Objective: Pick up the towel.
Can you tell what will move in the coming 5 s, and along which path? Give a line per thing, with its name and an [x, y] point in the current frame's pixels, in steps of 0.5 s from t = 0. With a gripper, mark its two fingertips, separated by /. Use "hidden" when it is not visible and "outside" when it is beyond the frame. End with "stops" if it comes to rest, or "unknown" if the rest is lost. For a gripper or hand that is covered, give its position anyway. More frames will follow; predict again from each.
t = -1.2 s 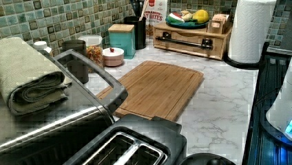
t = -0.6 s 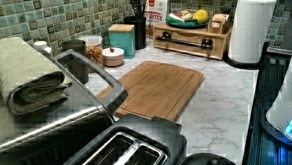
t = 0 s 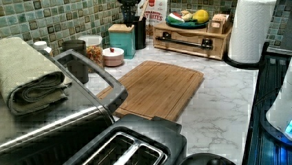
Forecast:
folded green towel: [30, 76] [30, 76] [30, 76] [30, 76] [30, 76] [30, 76] [25, 79] [14, 77] [14, 69] [28, 58] [54, 35]
black robot gripper: [127, 22]/[130, 25] [108, 25]/[112, 27] [78, 20]/[93, 23] [34, 6]/[70, 20] [17, 13]/[59, 30] [11, 37]/[55, 50] [5, 62]/[47, 67] [0, 59]/[26, 61] [4, 49]/[15, 50] [15, 40]/[23, 40] [29, 19]/[37, 20]

